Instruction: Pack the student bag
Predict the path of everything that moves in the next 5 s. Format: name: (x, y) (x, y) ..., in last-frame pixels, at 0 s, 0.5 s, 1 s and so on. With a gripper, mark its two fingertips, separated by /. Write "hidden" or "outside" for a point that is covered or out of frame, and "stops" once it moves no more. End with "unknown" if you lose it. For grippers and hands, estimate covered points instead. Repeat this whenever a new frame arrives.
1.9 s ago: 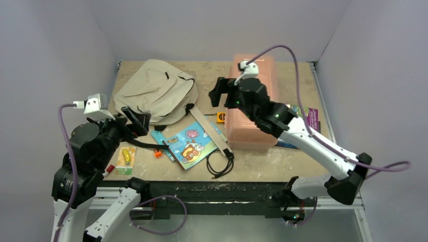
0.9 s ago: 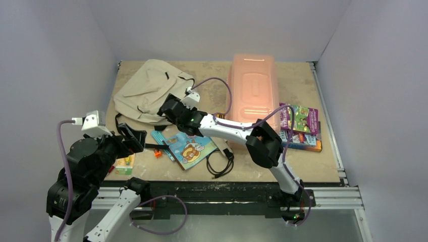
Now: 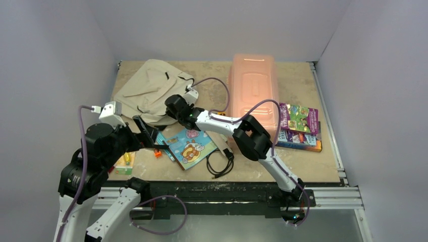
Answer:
beige backpack: (156, 92) (160, 96) (161, 97) (161, 97) (161, 97) (163, 98) (166, 98) stops
robot's left gripper: (137, 133)/(158, 129) (133, 119)/(150, 106) (137, 125)/(140, 107) (141, 128)/(140, 115) (146, 121)/(146, 120) stops
robot's right gripper: (168, 107)/(170, 108) (174, 102)/(174, 102) (172, 98)/(173, 98) (173, 98)/(173, 98) (176, 102)/(178, 102) (161, 101)/(173, 94) (150, 107)/(161, 99) (150, 108)/(157, 102) (149, 113)/(155, 108) (156, 110)/(156, 110) (177, 112)/(177, 112)

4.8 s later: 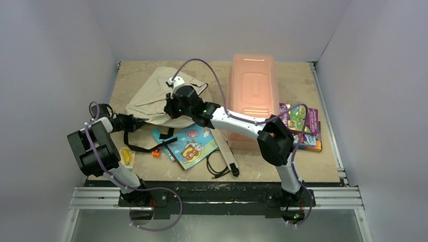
beige backpack: (167, 100) (167, 101) (167, 101) (167, 102) (167, 102) (167, 102) (167, 103) (167, 104) (166, 105) (163, 105) (161, 106)
robot's left gripper: (147, 120)/(147, 120) (146, 122)/(146, 121) (144, 116)/(153, 101) (165, 102)/(176, 102) (173, 106)/(182, 107) (177, 110)/(177, 110) (155, 105)/(156, 105) (162, 107)/(172, 108) (174, 89)/(184, 91) (176, 92)/(176, 92) (160, 86)/(161, 86)
robot's right gripper: (166, 109)/(166, 109) (192, 101)/(192, 101) (187, 99)/(187, 99) (184, 101)/(184, 101) (184, 101)/(184, 101) (183, 100)/(183, 100) (198, 84)/(198, 84) (192, 80)/(192, 80) (189, 81)/(189, 81) (187, 79)/(187, 79) (188, 66)/(188, 66)

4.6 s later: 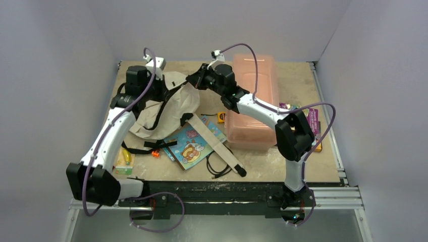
robot's left gripper: (168, 91)/(168, 91) (161, 88)/(162, 88) (158, 87)/(159, 87) (163, 87)/(163, 87) stops
robot's right gripper: (188, 77)/(188, 77) (186, 65)/(186, 65) (180, 66)/(180, 66) (195, 68)/(209, 67) (185, 141)/(197, 125) (183, 181)/(190, 162) (182, 178)/(190, 163) (180, 178)/(185, 168) (182, 161)/(192, 147) (175, 162)/(185, 147) (180, 161)/(190, 148)

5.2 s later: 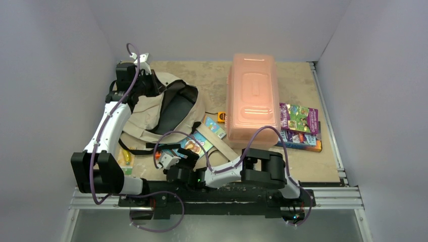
light blue cartoon book: (195, 142) (194, 142) (189, 140) (183, 126) (199, 82) (176, 121) (171, 116) (171, 116) (174, 111) (175, 109) (171, 108)
robot's right gripper: (179, 162)/(188, 149) (188, 153)/(188, 152) (184, 154)/(184, 153) (194, 125)/(194, 125) (192, 103)/(192, 103) (172, 140)/(172, 140) (168, 134)/(168, 134) (172, 134)/(172, 134) (176, 118)/(176, 118) (173, 115)/(173, 115) (160, 119)/(164, 113)

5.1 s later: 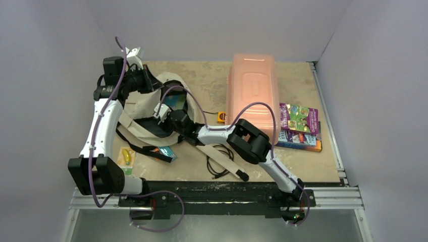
robot's left gripper: (163, 84)/(163, 84) (164, 85)/(164, 85) (164, 85)/(165, 85) (165, 84)/(165, 84) (165, 84)/(166, 84) (166, 84)/(166, 84) (166, 85)/(166, 85) (168, 89)/(168, 88) (173, 91)/(176, 91) (178, 93)/(182, 93) (178, 93)/(187, 93)
robot's right gripper: (159, 121)/(165, 113) (167, 126)/(180, 117) (167, 126)/(176, 124) (165, 129)/(174, 129) (156, 123)/(159, 122) (159, 126)/(171, 122) (182, 121)/(196, 112) (263, 69)/(287, 72) (315, 98)/(327, 113) (312, 111)/(319, 126) (287, 97)/(295, 109)

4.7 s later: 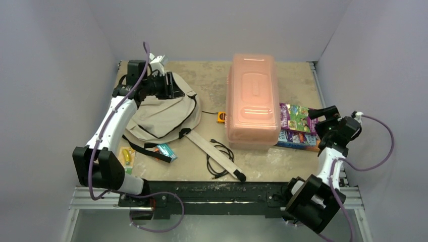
purple and green book: (298, 118) (298, 118) (298, 118) (299, 121) (300, 127) (300, 127) (300, 127) (300, 126) (300, 123) (301, 99) (283, 64)
robot's right gripper: (309, 110)/(316, 125) (283, 91)/(290, 102) (284, 84)/(299, 90) (282, 100)/(298, 105) (301, 108)/(315, 119) (320, 113)/(330, 128) (314, 119)/(321, 134) (312, 119)/(319, 132) (314, 122)/(317, 128) (330, 99)/(332, 102) (310, 38)/(314, 39)

